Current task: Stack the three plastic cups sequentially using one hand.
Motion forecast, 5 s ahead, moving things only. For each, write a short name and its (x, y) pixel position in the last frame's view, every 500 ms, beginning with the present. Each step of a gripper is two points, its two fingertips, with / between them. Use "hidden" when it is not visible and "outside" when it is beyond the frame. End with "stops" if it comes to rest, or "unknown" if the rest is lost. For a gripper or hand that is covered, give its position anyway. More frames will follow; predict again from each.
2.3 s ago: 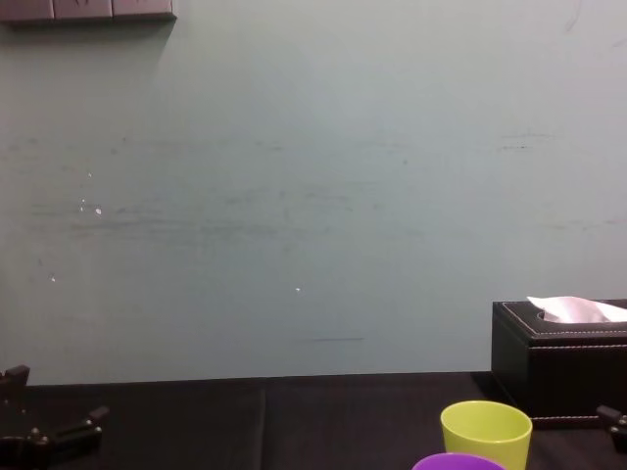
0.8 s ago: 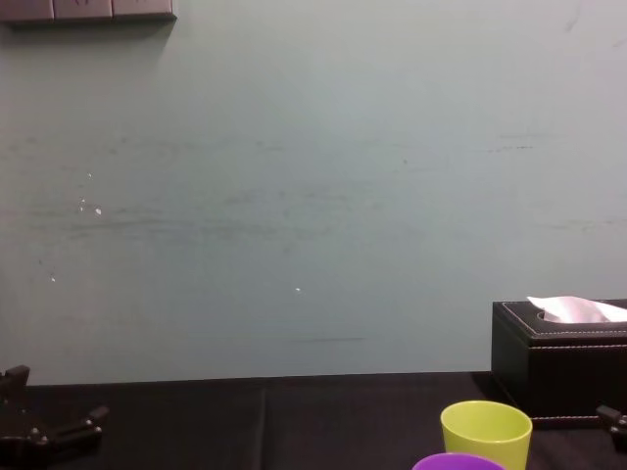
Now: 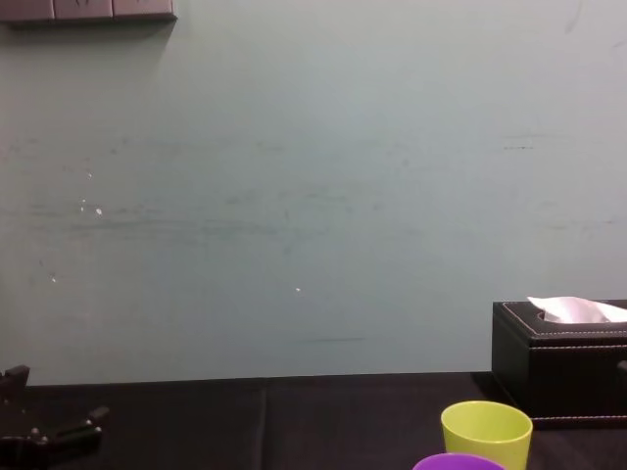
blue plastic cup: hidden hidden hidden hidden hidden hidden hidden hidden hidden (621, 457) (609, 418)
right gripper: (620, 368)/(625, 343) outside outside outside outside outside outside outside outside outside (562, 383)/(605, 360)

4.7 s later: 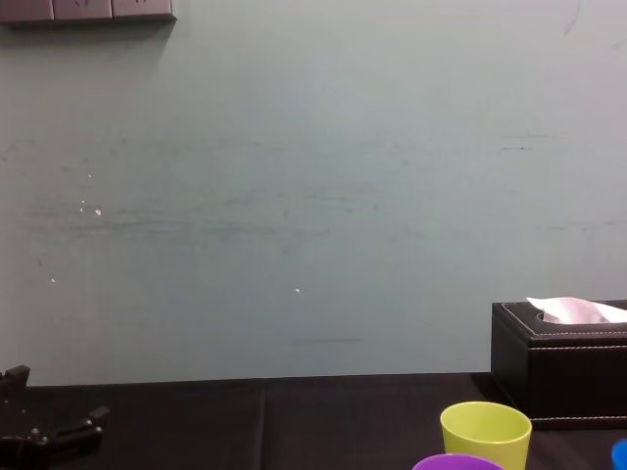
blue plastic cup: (621, 457) (601, 393) (548, 354) (506, 339) (486, 340) (481, 355) (481, 376) (478, 391) (479, 403) (482, 418) (486, 431)
right gripper: outside (562, 383)/(605, 360) (501, 342)/(540, 324) (463, 326)/(500, 310) (444, 329)/(481, 311) (439, 345)/(475, 325) (439, 367)/(476, 345) (437, 386)/(474, 362) (438, 400)/(475, 375) (438, 409)/(478, 379) (436, 410)/(484, 373)

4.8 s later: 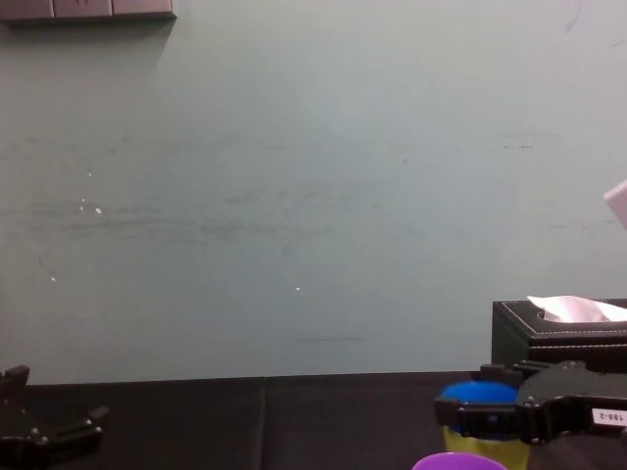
right gripper: (437, 410)/(482, 374) (435, 410)/(486, 371) (484, 432)/(536, 386) (552, 452)/(593, 402) outside outside outside (441, 468)/(502, 468) (432, 468)/(495, 468) (428, 468)/(482, 468) (424, 468)/(473, 459)

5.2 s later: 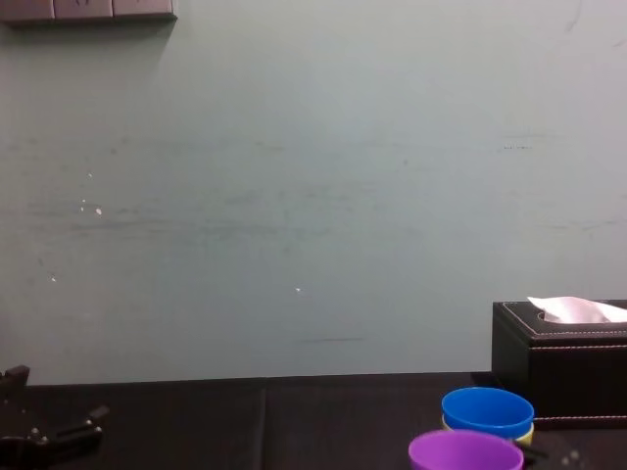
purple plastic cup: (466, 455) (477, 397) (487, 340) (486, 342) (484, 361) (482, 379) (481, 390) (480, 401) (482, 405) (486, 420) (487, 424)
right gripper: (422, 468)/(471, 451) (429, 395)/(476, 378) (436, 320)/(481, 304) (436, 321)/(480, 301) (435, 341)/(478, 319) (433, 361)/(476, 337) (432, 375)/(475, 349) (431, 388)/(474, 361) (434, 394)/(476, 365) (431, 397)/(483, 359) (441, 359)/(501, 324)

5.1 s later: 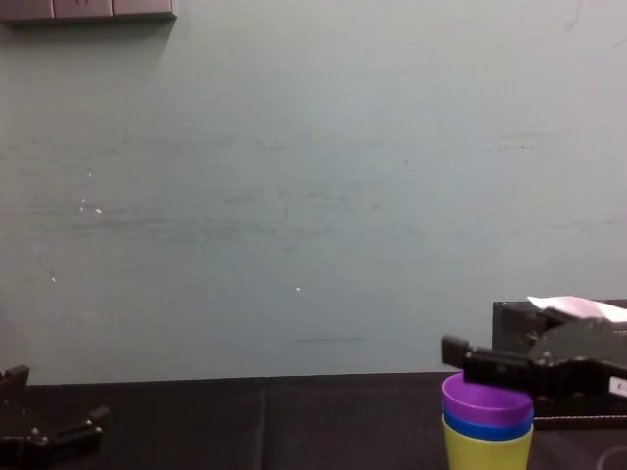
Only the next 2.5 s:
right gripper: (444, 350)/(505, 315) (523, 342)/(589, 311) (567, 375)/(625, 345) (561, 393)/(625, 363) stops

